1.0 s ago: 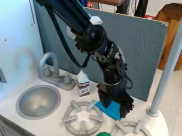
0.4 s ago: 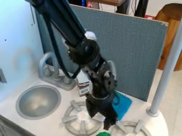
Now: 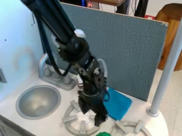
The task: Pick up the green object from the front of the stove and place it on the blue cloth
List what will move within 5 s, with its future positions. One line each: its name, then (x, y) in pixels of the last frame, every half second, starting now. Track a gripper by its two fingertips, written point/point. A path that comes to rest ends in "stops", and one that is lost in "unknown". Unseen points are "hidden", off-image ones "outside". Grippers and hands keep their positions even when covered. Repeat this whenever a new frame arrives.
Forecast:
green toy: (104, 135) (104, 135) (104, 135) (104, 135) (104, 135) hidden hidden (102, 135) (106, 133) (110, 125) (112, 108)
black robot gripper: (84, 114)/(97, 126) (84, 120)/(96, 132) (86, 126)/(98, 135) (86, 129)/(99, 135) (89, 133)/(103, 135) (91, 135)/(105, 135) (93, 135)/(106, 135) (97, 135)/(105, 135) (100, 133)/(107, 135) (104, 122)/(110, 128) (106, 105)/(112, 111)

